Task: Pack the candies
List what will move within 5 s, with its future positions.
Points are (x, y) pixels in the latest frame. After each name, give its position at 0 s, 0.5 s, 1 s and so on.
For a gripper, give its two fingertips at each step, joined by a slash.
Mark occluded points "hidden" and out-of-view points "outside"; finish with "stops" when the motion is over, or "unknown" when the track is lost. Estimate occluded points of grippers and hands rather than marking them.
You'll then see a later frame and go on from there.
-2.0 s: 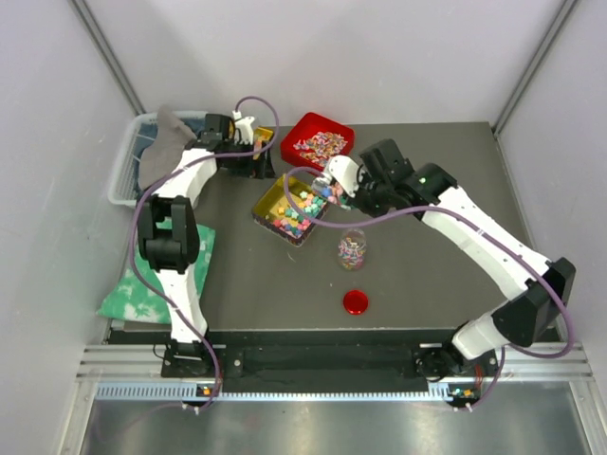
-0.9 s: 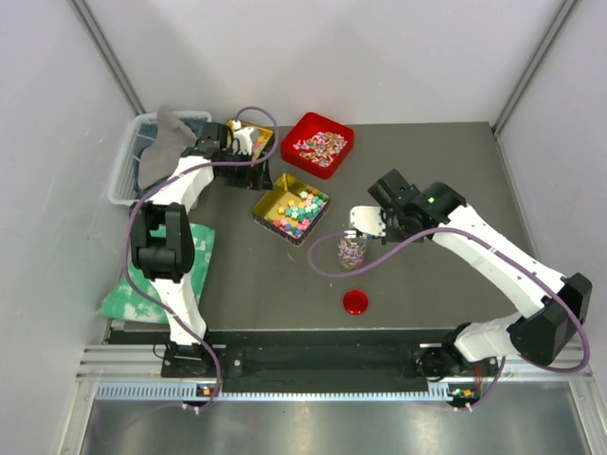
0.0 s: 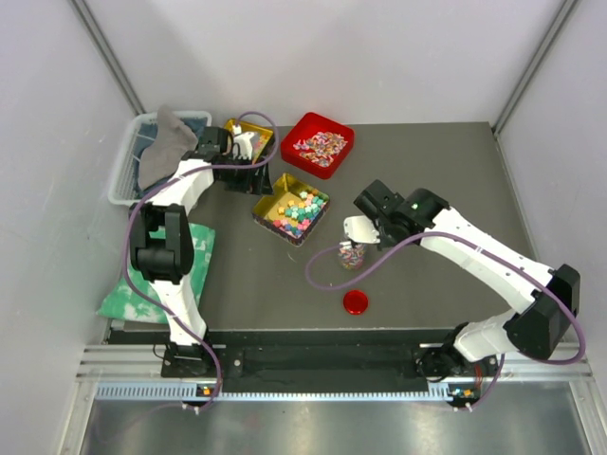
metal scoop: (361, 237) (361, 237) hidden hidden hidden hidden hidden (414, 198) stops
robot's left gripper: (250, 191)/(273, 194) (251, 192)/(273, 195) (251, 193)/(273, 196) (251, 194)/(273, 197) (253, 194)/(275, 196) (256, 191)/(276, 195) (258, 192)/(278, 197) (256, 191)/(276, 198) (244, 178)/(264, 185) (241, 181)/(262, 189) (239, 182)/(260, 190)
robot's right gripper: (412, 227)/(412, 226) (413, 224)/(413, 223) (410, 221)/(410, 220) (407, 216)/(407, 215) (429, 201)/(429, 200) (429, 208)/(429, 207) (422, 211)/(423, 210) (417, 212)/(429, 201) (380, 275)/(381, 260) (372, 315)/(369, 302) (360, 320)/(357, 311)

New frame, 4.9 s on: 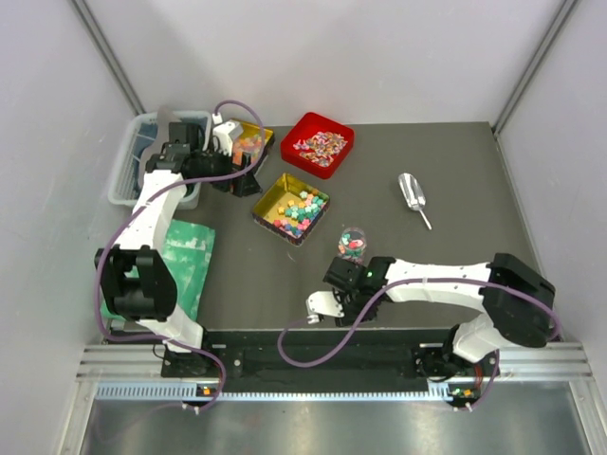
red jar lid: hidden hidden (337, 287) (327, 232) (327, 228) (326, 227) (331, 226) (336, 227) (342, 211) (348, 201) hidden
robot's left gripper: (240, 182)/(261, 190) (232, 184)/(253, 190) (249, 190)/(263, 198) (306, 197)/(307, 229) (324, 204)/(318, 241) (332, 218)/(327, 240) (331, 223)/(329, 233) (330, 228)/(329, 232) (338, 212)/(338, 216) (348, 207)/(348, 208) (357, 213)/(357, 213)
robot's right gripper: (361, 319)/(359, 308) (356, 314)/(356, 314) (343, 295)/(343, 295) (335, 244)/(335, 244) (335, 239)/(335, 239) (334, 238)/(334, 238) (341, 230)/(341, 230) (346, 221)/(344, 211) (372, 241)/(382, 207) (358, 229)/(369, 193) (354, 220)/(366, 186)

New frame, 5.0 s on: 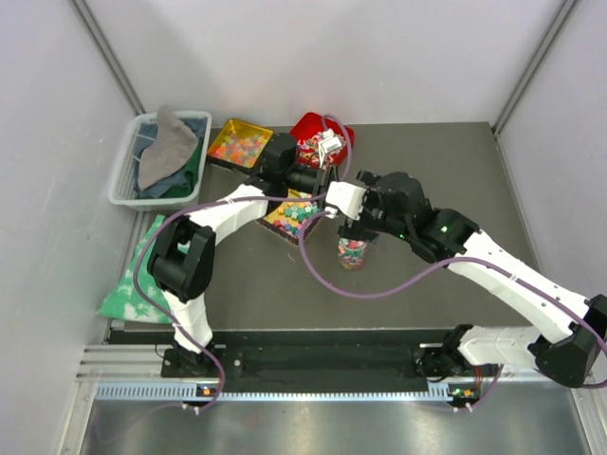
gold tin of star candies: (290, 209) (290, 209) (290, 209) (292, 209) (293, 208) (294, 207) (308, 199) (331, 192) (354, 183) stops
red tray of candies: (318, 145) (318, 145) (318, 145) (318, 145) (318, 145) (318, 145) (318, 145) (331, 139) stops
robot's left gripper: (356, 212)/(356, 213) (357, 212)/(357, 213) (358, 209)/(355, 214) (328, 189)/(336, 201) (290, 231)/(299, 251) (273, 249)/(287, 268) (283, 231)/(298, 248) (300, 213)/(316, 229) (322, 197)/(338, 214) (309, 222)/(322, 242) (324, 239)/(329, 265)
robot's right gripper: (354, 220)/(366, 186) (354, 218)/(362, 194) (354, 216)/(362, 192) (380, 203)/(393, 181) (387, 202)/(401, 180) (386, 202)/(401, 181) (386, 203)/(401, 181) (385, 203)/(400, 181) (384, 204)/(398, 182) (387, 206)/(401, 184) (390, 210)/(403, 189)

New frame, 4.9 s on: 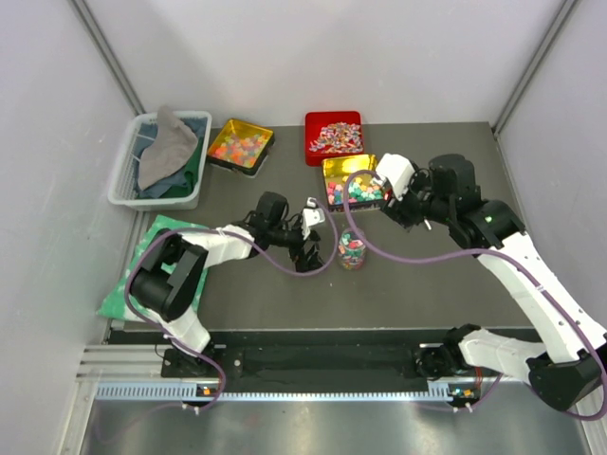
red jar lid: (390, 200) hidden hidden (393, 222) (382, 227) (368, 235) (360, 240) (359, 242) stops
robot's left gripper: (321, 241)/(326, 266) (342, 248)/(347, 277) (345, 249)/(352, 276) (351, 246)/(358, 273) (354, 250)/(361, 274) stops
robot's right gripper: (389, 209)/(403, 188) (388, 212)/(402, 191) (384, 222)/(395, 201) (390, 227)/(401, 208) (381, 232)/(390, 213) (363, 243)/(369, 224) (350, 251)/(356, 232) (350, 251)/(356, 233) (354, 250)/(361, 231) (352, 254)/(359, 234) (354, 257)/(364, 232)

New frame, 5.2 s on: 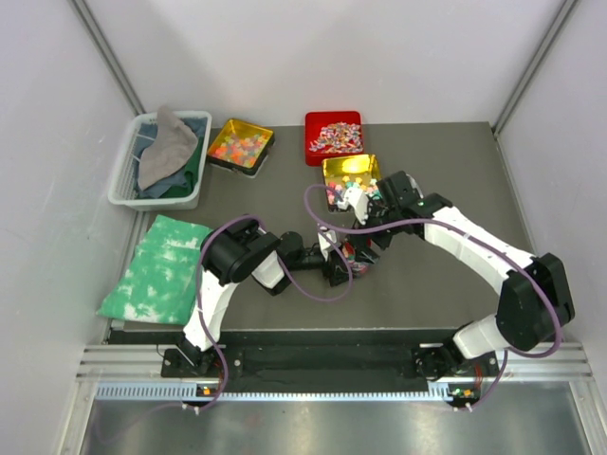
robot's right gripper: (356, 258)/(367, 232) (361, 258)/(371, 229) (360, 238)/(374, 210) (358, 231)/(374, 204) (360, 238)/(373, 209) (351, 252)/(359, 220) (353, 252)/(361, 221) (355, 252)/(361, 227) stops

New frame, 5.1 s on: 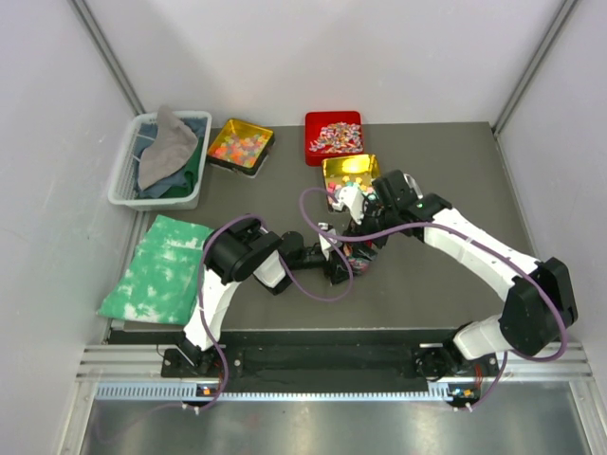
robot's right gripper: (354, 254)/(363, 230) (361, 257)/(371, 229) (366, 231)/(377, 212) (359, 225)/(363, 220) (358, 229)/(361, 225) (357, 232)/(358, 230) (362, 236)/(364, 234) (368, 241)/(369, 239) (378, 253)/(379, 251) (365, 223)/(368, 218) (357, 230)/(360, 226)

